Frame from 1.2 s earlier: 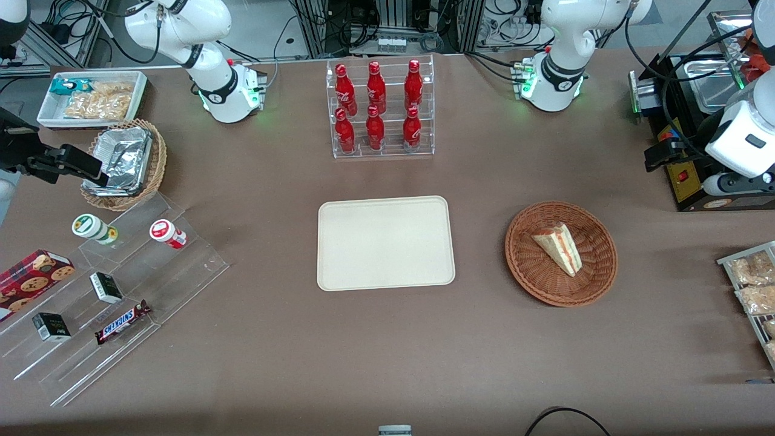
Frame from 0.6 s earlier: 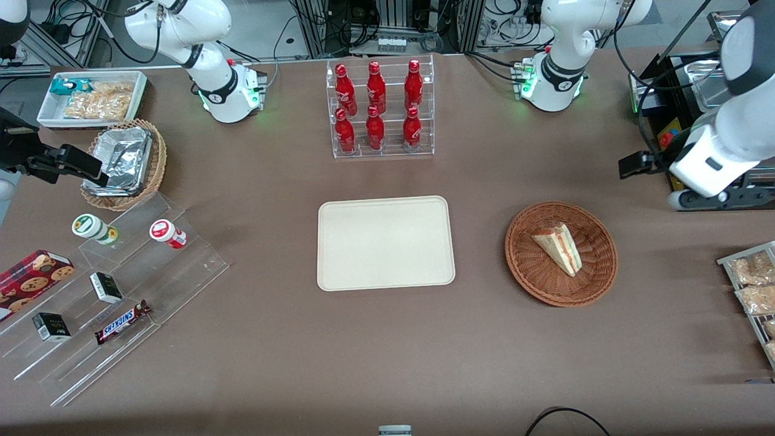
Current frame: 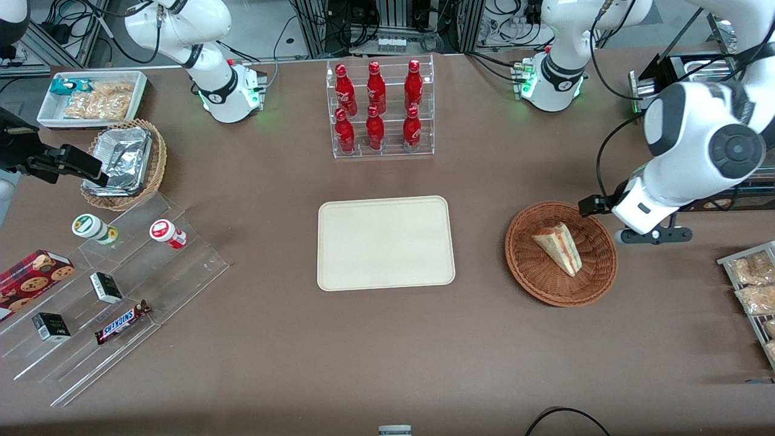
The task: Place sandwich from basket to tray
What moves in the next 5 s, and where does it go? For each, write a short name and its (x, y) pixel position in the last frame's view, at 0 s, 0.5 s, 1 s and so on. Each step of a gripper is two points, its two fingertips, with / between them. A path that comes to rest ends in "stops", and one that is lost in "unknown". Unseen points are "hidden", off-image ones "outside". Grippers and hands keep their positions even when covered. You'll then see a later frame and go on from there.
wrapped triangular sandwich: (558, 248) (558, 248) (558, 248) (558, 248) (560, 249) (559, 248) (520, 246) (453, 249) (408, 248) (390, 246) (386, 243)
gripper: (584, 214)/(623, 212) (569, 234)/(599, 221) (558, 244)/(580, 222) (553, 248)/(572, 224) (550, 247)/(564, 227) (562, 236)/(567, 231) (515, 228)/(521, 226) (450, 229)/(456, 228) (399, 235)/(404, 233) (384, 231)/(389, 229) (372, 233)/(392, 226)

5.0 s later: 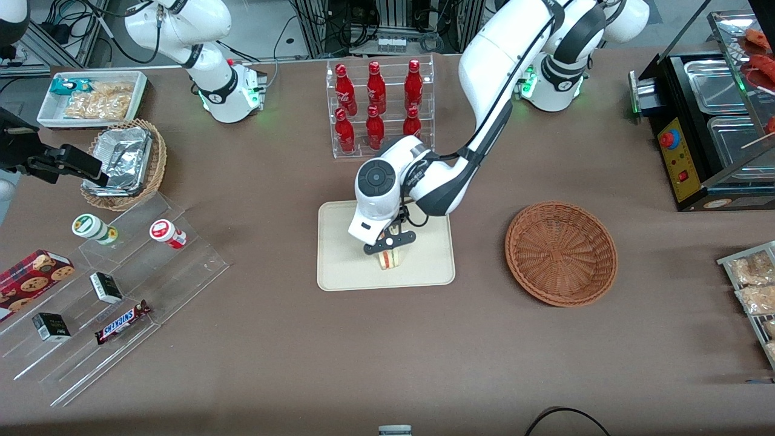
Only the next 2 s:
gripper: (373, 233)/(392, 226) (373, 223)/(407, 212) (421, 240)/(453, 223) (501, 233)/(538, 220) (557, 206)/(599, 201)

